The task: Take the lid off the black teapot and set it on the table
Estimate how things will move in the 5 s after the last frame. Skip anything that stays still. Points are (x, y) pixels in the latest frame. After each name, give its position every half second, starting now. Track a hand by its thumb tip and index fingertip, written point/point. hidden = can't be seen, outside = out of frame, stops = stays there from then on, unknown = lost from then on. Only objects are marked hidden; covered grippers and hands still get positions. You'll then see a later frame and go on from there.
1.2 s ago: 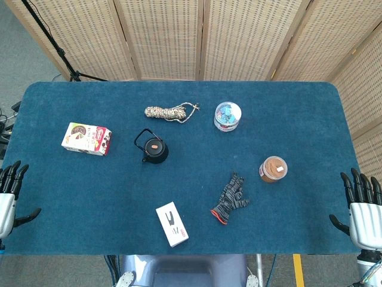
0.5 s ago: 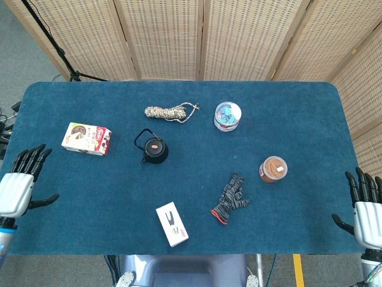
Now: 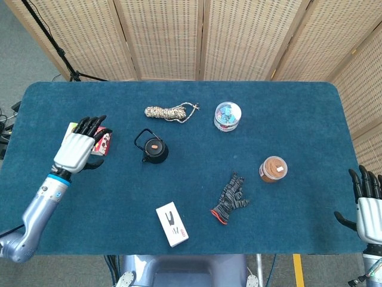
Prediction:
black teapot lid with orange knob: (155, 147) (155, 147) (155, 147) (155, 147) (155, 147) (155, 147) (155, 147) (155, 145) (150, 147) (131, 162) (122, 166)
left hand: (103, 160)/(111, 132) (122, 150)/(129, 134) (139, 151)/(145, 138) (146, 153)/(151, 138) (150, 152)/(155, 142) (152, 150)/(155, 143) (153, 149)/(156, 143) (153, 147)/(156, 141) (147, 150)/(150, 143) (128, 165)/(131, 158) (120, 170)/(122, 162)
right hand: (335, 212)/(350, 170) (336, 210)/(351, 168) (338, 209)/(355, 167) (340, 209)/(356, 166) (341, 209)/(358, 166) (341, 209)/(358, 166) (342, 209)/(358, 166) (341, 209)/(358, 166) (340, 210)/(356, 167) (337, 212)/(352, 169) (335, 214)/(349, 170)

